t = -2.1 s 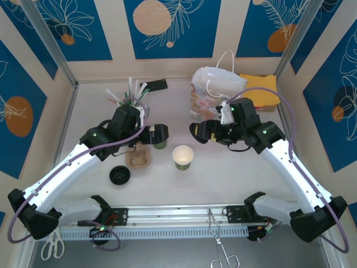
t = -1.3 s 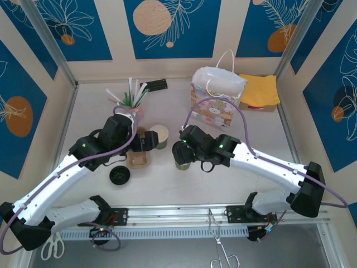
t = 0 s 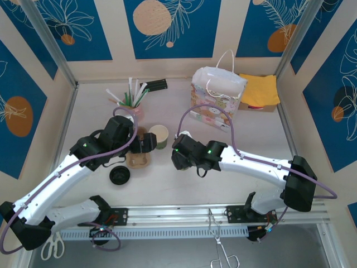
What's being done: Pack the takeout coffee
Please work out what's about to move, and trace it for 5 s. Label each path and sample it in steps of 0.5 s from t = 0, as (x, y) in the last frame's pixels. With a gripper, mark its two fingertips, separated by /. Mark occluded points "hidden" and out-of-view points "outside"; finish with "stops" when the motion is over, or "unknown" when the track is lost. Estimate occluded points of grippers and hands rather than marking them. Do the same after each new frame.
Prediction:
robot's left gripper: (132, 141)/(153, 140) (132, 142)/(153, 140) (132, 142)/(153, 140) (132, 142)/(153, 140) (132, 142)/(153, 140) (133, 142)/(154, 140) (133, 142)/(154, 140) (133, 142)/(154, 140) (135, 143)/(156, 142) (153, 149)/(169, 147) (165, 155)/(177, 154)
robot's right gripper: (178, 158)/(192, 151) (178, 159)/(192, 152) (179, 159)/(192, 152) (179, 159)/(193, 152) (179, 158)/(193, 151) (179, 157)/(193, 150) (179, 158)/(193, 151) (178, 159)/(193, 151) (176, 155)/(193, 147) (191, 149)/(205, 148) (191, 152)/(202, 154)

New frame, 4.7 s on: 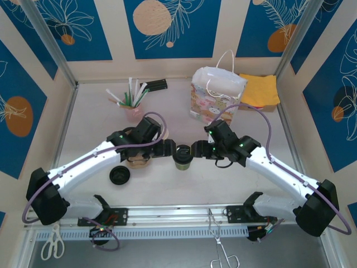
robot's left gripper: (159, 152)/(174, 150) (166, 155)/(178, 154) (169, 154)/(180, 153) (169, 156)/(178, 155) (170, 157)/(178, 156) (170, 157)/(178, 156) (170, 157)/(178, 156) (170, 158)/(178, 157) (169, 157)/(178, 156) (172, 152)/(178, 151) (172, 153)/(178, 152)
robot's right gripper: (194, 151)/(205, 152) (190, 153)/(201, 154) (188, 156)/(199, 157) (187, 156)/(198, 157) (187, 156)/(198, 157) (187, 157)/(197, 157) (186, 157)/(197, 158) (186, 158)/(196, 159) (187, 155)/(198, 156) (186, 149)/(196, 150) (185, 146)/(193, 148)

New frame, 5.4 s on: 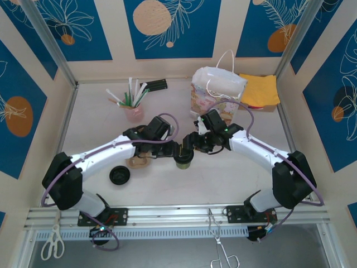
robot's left gripper: (172, 154)/(178, 153) (172, 154)/(178, 154) (172, 154)/(178, 153) (172, 154)/(178, 153) (173, 153)/(179, 153) (173, 153)/(179, 153) (173, 153)/(178, 153) (173, 154)/(178, 153) (173, 153)/(178, 153) (170, 153)/(179, 153) (168, 147)/(183, 146)
robot's right gripper: (184, 147)/(192, 149) (185, 147)/(193, 149) (185, 147)/(193, 149) (189, 148)/(197, 150) (190, 151)/(197, 152) (190, 153)/(195, 154) (190, 152)/(195, 153) (189, 153)/(194, 154) (189, 151)/(196, 153) (188, 149)/(197, 151) (189, 140)/(199, 143)

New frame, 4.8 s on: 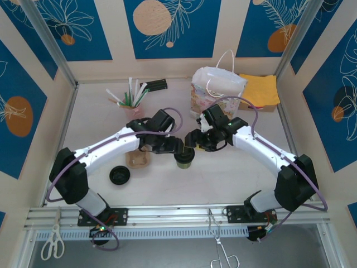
patterned paper bag: (218, 98) (218, 98) (218, 98) (218, 98) (218, 98) (218, 98) (217, 99) (213, 101) (209, 104) stops
robot's left gripper: (169, 151)/(180, 151) (167, 136)/(187, 136) (153, 126)/(174, 126) (122, 145)/(139, 142) (125, 146)/(141, 144) (135, 137)/(150, 134) (134, 137)/(149, 133) (138, 137)/(153, 134) (139, 136)/(154, 133) (138, 136)/(154, 133) (121, 141)/(141, 135)
robot's right gripper: (187, 145)/(196, 148) (199, 122)/(212, 126) (210, 105)/(228, 110) (188, 115)/(207, 116) (204, 96)/(224, 99) (241, 63)/(256, 74) (233, 64)/(243, 78) (228, 75)/(238, 89) (217, 91)/(229, 104) (217, 99)/(231, 111) (199, 108)/(220, 113)

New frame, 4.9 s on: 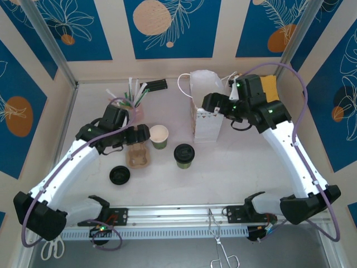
brown cardboard cup carrier: (137, 147) (137, 147) (137, 147) (137, 147) (137, 147) (137, 147) (137, 147) (139, 152) stops
robot's left gripper: (126, 139)/(146, 134) (99, 156)/(119, 147) (89, 168)/(110, 157) (89, 169)/(110, 158) (90, 169)/(111, 158) (90, 169)/(111, 158) (90, 169)/(111, 158) stops
robot's right gripper: (206, 104)/(226, 110) (156, 126)/(175, 124) (134, 141)/(144, 139) (134, 148)/(142, 147) (133, 148)/(142, 147) (134, 147)/(142, 146) (134, 147)/(141, 146) (139, 154)/(146, 152) stops

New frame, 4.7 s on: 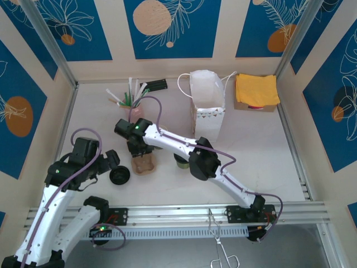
robot's left gripper: (92, 169)/(114, 159) (93, 168)/(114, 158) (98, 166)/(116, 155) (104, 159)/(113, 149) (119, 146)/(122, 138) (123, 147)/(126, 138) (124, 148)/(127, 140) stops

